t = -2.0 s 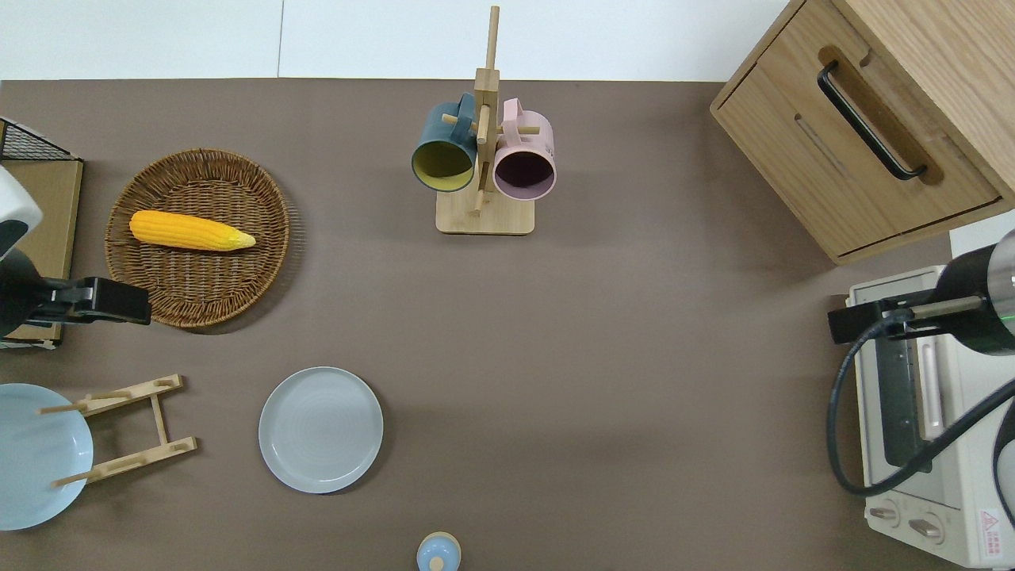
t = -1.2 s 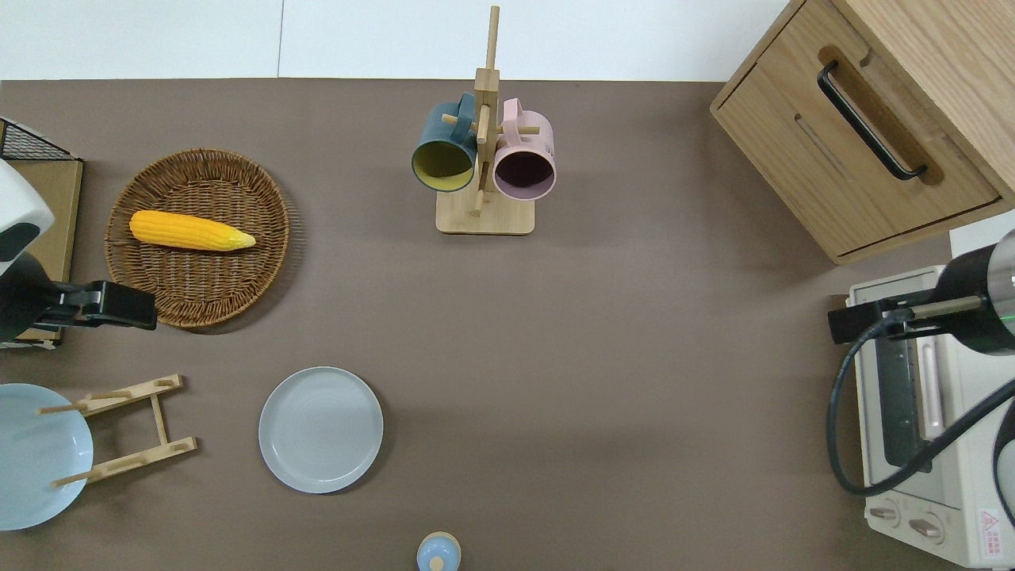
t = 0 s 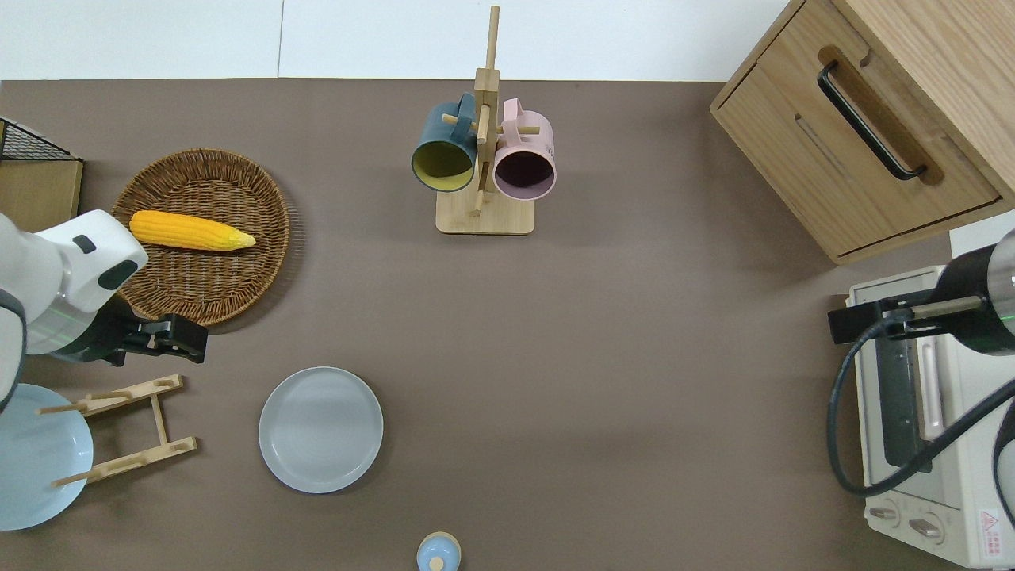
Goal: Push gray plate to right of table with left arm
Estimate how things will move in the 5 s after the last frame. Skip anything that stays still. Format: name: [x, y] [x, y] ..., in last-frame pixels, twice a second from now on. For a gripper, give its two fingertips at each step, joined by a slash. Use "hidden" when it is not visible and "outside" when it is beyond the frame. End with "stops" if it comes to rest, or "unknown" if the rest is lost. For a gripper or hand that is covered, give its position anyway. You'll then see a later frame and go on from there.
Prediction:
gray plate: [320, 430] [320, 430] [320, 430] [320, 430] [320, 430] [320, 430] [319, 433] [319, 435] [330, 430] [367, 424] [430, 420]
robot's left gripper: [199, 355]/[125, 359] [223, 392]/[159, 396] [246, 420]/[193, 427] [259, 440]/[213, 443] [269, 448]/[227, 452] [274, 450]/[239, 454] [263, 449]/[262, 449] [264, 449]/[263, 449] [278, 446]/[276, 446] [313, 442]/[311, 442] [379, 441]/[378, 441]

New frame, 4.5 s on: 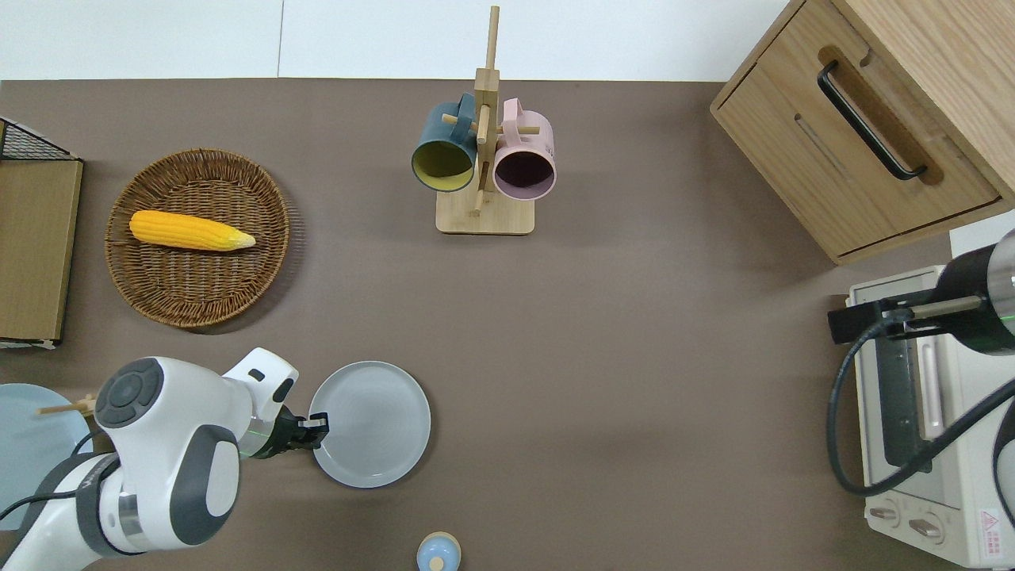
gray plate: [370, 424] [434, 420] [499, 416] [549, 414] [596, 413] [623, 412] stops
robot's left gripper: [316, 442]/[315, 442] [384, 441]/[382, 441] [445, 437]/[444, 438] [511, 435]/[510, 435] [558, 434]/[557, 434] [571, 433]/[570, 433] [587, 426]/[562, 436] [563, 412]/[510, 434] [461, 370]/[401, 393] [298, 337]/[232, 349] [187, 299]/[105, 307]

